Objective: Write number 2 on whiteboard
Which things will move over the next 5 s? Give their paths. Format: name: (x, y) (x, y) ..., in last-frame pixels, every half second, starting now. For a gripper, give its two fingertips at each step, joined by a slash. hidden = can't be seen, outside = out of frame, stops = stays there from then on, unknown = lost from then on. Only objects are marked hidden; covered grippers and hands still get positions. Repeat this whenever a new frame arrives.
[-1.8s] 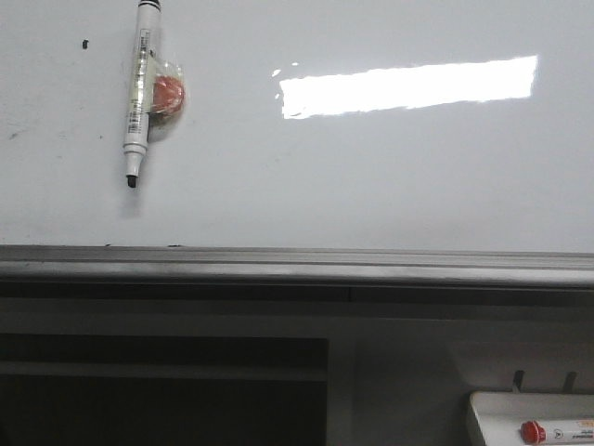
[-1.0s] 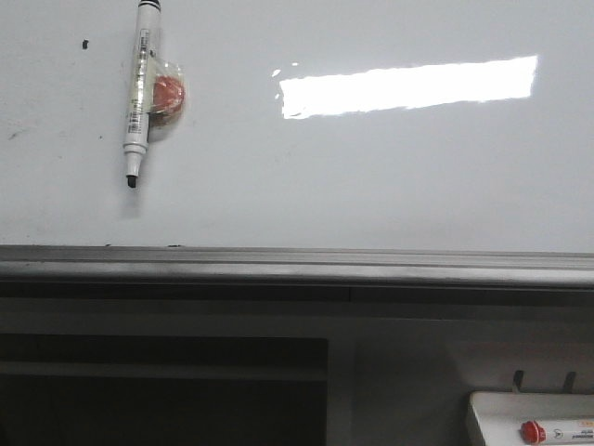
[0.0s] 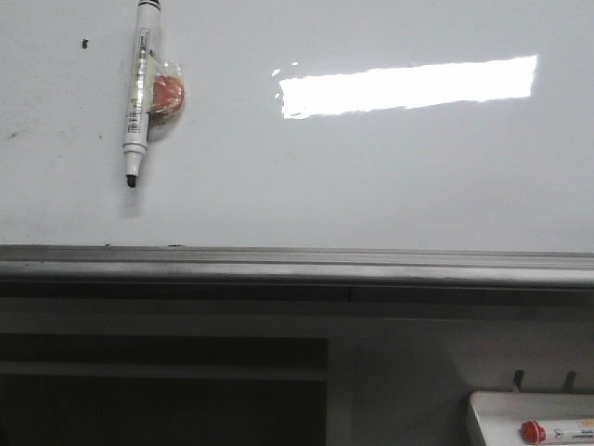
black-tipped white marker with taped red magnet: (143, 90) (143, 90) (143, 90) (143, 90) (177, 60) (211, 29) (217, 17) (209, 19) (201, 28) (192, 16) (208, 4)
black robot gripper: outside outside outside (113, 39)/(56, 45) (163, 56)/(124, 45) (212, 73)/(193, 46) (220, 98)/(218, 59) (205, 114)/(211, 70) (207, 101)/(231, 40) outside outside

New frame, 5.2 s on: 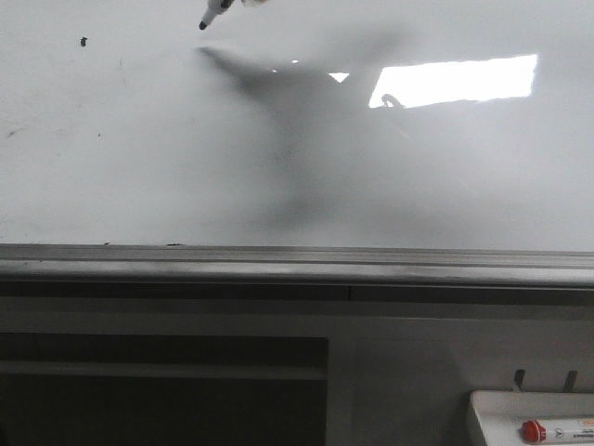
black-tipped white marker with taped red magnet: (221, 5) hidden (360, 7) (442, 28) (525, 50) hidden hidden hidden hidden hidden hidden

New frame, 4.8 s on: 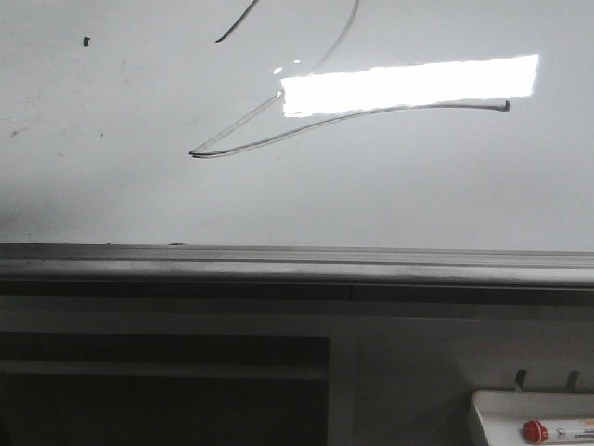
black robot gripper: outside outside (135, 9)/(169, 0) (130, 6)/(176, 0) (123, 17)/(197, 0) (119, 49)/(204, 19) outside outside outside outside outside

